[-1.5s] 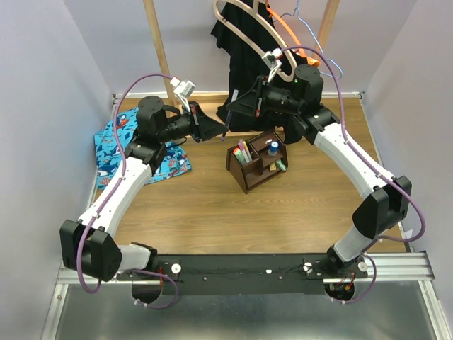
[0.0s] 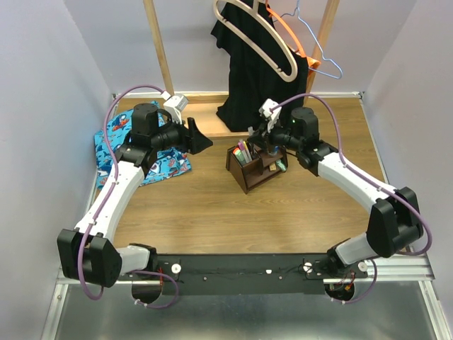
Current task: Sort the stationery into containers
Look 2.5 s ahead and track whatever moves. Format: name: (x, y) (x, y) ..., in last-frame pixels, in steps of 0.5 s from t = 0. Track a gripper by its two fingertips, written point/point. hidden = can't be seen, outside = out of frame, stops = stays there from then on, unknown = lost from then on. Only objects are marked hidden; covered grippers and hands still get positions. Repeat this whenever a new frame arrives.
purple pen with grey cap: (252, 142) (251, 149) hidden (256, 157) stops
robot's left gripper: (200, 137)/(212, 142) (201, 138)/(212, 142) (201, 136)/(212, 140) (188, 128)/(202, 133) (178, 138)/(197, 142) (174, 143)/(195, 146)
robot's right gripper: (248, 138)/(249, 137) (249, 152)/(249, 151) (248, 162)/(258, 145) (279, 141)/(301, 129) (338, 147)/(359, 158) (346, 147)/(368, 159)

